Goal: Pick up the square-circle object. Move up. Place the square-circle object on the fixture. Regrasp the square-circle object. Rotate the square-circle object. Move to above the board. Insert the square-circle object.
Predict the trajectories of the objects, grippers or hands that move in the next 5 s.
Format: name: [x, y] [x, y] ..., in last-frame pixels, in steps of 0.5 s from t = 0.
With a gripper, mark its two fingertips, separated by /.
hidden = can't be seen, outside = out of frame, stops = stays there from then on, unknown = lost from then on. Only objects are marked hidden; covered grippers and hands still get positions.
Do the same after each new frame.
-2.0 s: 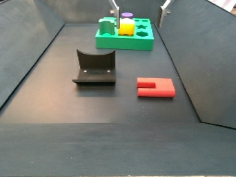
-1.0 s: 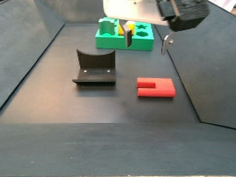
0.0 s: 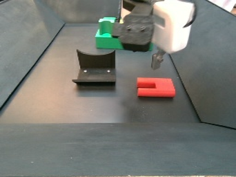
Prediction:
red square-circle peg: [156, 87] [156, 87] [156, 87] [156, 87] [156, 88] [154, 86] [154, 81] [158, 69] [161, 52] [165, 33] [152, 18]
gripper: [136, 52]/[154, 67] [141, 63]/[149, 80] [141, 76]/[146, 96] [143, 82]/[147, 101] [144, 86]/[146, 94] [142, 84]/[144, 93] [143, 80]/[144, 88] [145, 69]/[147, 77] [147, 53]/[149, 61] [151, 31]/[154, 39] [137, 19]/[143, 25]

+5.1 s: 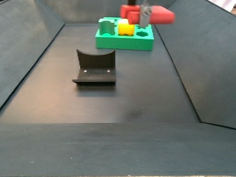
red square-circle peg: [147, 15] [128, 7] [112, 9] [96, 14] [94, 14] [95, 22] [96, 37] [96, 54] [96, 63] stops
gripper: [133, 17]/[139, 23] [115, 10]/[125, 15] [99, 6]/[112, 10] [86, 22]/[101, 25] [85, 22]/[101, 23] [86, 23]/[101, 23] [90, 46]/[103, 45] [90, 65]/[102, 65] [89, 72]/[101, 72] [80, 63]/[107, 63] [76, 45]/[106, 44]

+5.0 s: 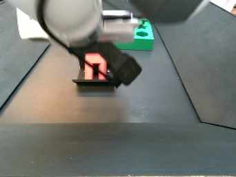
gripper: [76, 45]/[106, 44] [76, 20]/[107, 18] [77, 6]/[108, 4] [77, 7]/[108, 5] [77, 8]/[108, 5] [77, 6]/[110, 5] [77, 5]/[110, 3] [77, 9]/[110, 7] [82, 33]/[112, 30] [84, 52]/[111, 50] [84, 60]/[110, 58]

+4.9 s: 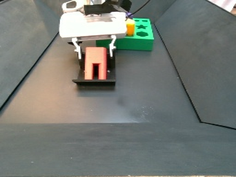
red square-circle peg: [96, 64] [99, 61] [107, 53] [123, 34] [139, 17] [155, 1] [153, 1] [151, 4] [155, 4] stops
gripper: [84, 60]/[110, 58] [89, 61]/[105, 60] [99, 54]/[112, 53] [114, 35]/[128, 34] [133, 10]/[149, 10] outside outside outside outside outside outside

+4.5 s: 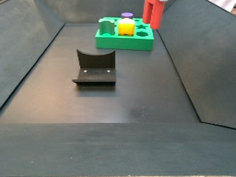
red square-circle peg: [155, 4] [155, 4] [155, 4] [155, 4] [155, 4] [154, 11] [153, 20] [152, 28] [149, 47] [147, 57] [146, 59]
gripper: outside outside outside outside outside outside [163, 1]/[148, 1] [157, 27]/[144, 27] [154, 45]/[141, 45] [156, 57]/[134, 57] [160, 47]/[133, 47]

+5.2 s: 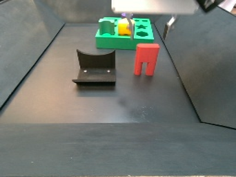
gripper: [162, 39]/[133, 38] [162, 36]/[135, 39] [159, 34]/[138, 41] [155, 33]/[142, 43] [150, 32]/[147, 44] [146, 32]/[153, 45] [141, 32]/[158, 44] [138, 33]/[161, 43] [135, 35]/[163, 41] [134, 37]/[164, 39] [135, 42]/[163, 42]

